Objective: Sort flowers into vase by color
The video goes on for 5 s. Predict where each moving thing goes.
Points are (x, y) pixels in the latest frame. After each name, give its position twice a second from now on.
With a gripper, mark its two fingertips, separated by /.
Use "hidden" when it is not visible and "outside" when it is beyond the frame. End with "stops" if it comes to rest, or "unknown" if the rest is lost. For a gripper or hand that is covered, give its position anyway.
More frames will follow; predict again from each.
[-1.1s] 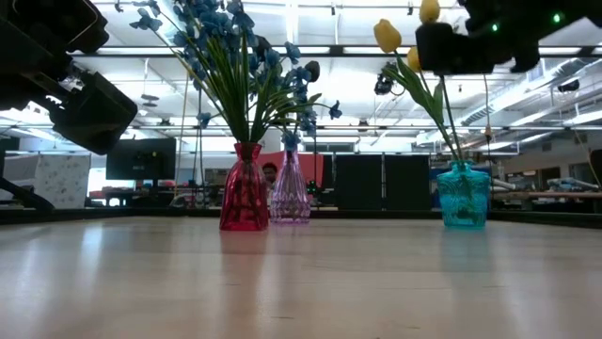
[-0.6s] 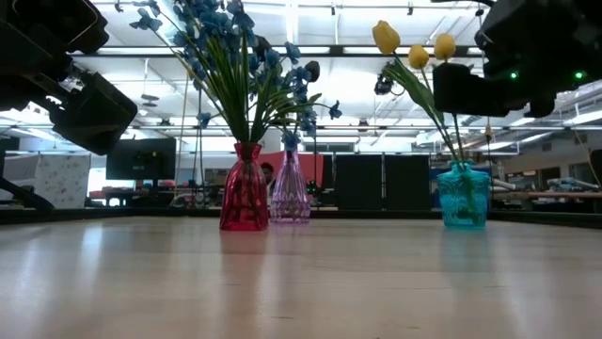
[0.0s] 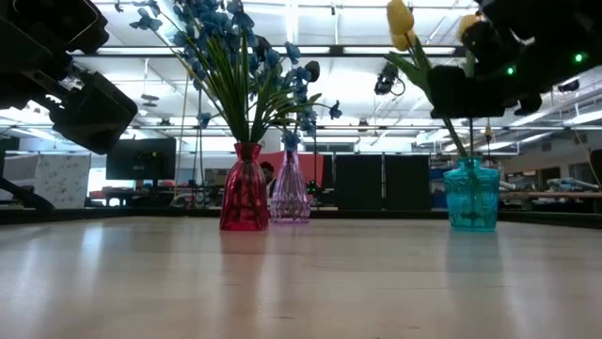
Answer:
yellow tulip: (471, 115) (462, 119) (465, 113) (466, 120) (468, 125) stops
robot's left gripper: (122, 117)/(47, 65) (117, 90)/(42, 28) (105, 47)/outside outside (102, 4)/outside (121, 45)/(85, 13) (132, 49)/(105, 24) (127, 64)/(99, 43) (131, 71)/(106, 55) stops
robot's right gripper: (433, 116)/(446, 116) (433, 92)/(445, 96) (444, 82)/(451, 93) (478, 41)/(476, 59) (491, 16)/(483, 37) (483, 35)/(477, 51) (475, 57)/(467, 72) (474, 49)/(466, 63) (471, 53)/(465, 67) stops

